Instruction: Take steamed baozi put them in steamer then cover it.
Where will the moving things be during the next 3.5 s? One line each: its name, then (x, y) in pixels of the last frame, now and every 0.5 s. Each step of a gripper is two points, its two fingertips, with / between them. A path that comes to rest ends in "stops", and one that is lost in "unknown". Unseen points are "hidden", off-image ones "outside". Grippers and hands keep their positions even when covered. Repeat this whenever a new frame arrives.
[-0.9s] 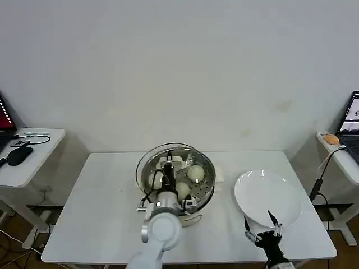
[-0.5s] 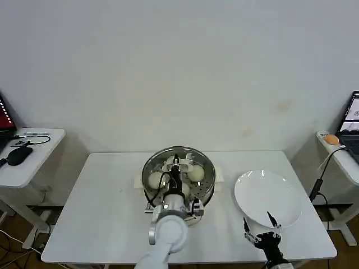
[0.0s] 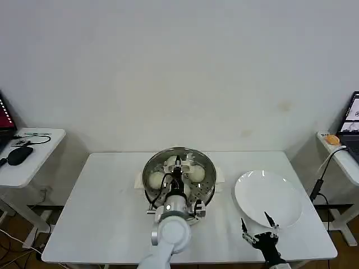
robot's left gripper: (183, 158)/(183, 158) (185, 151)/(186, 165) (181, 152)/(182, 166) (170, 158)/(174, 173) (149, 166)/(166, 180) (99, 190)/(124, 195) (87, 214)/(112, 216) unknown
robot's right gripper: (243, 215)/(263, 210) (241, 216)/(261, 210) (239, 217)/(259, 211) (238, 218)/(258, 212) (239, 220)/(259, 214) (240, 222)/(260, 217) (241, 222)/(262, 217) unknown

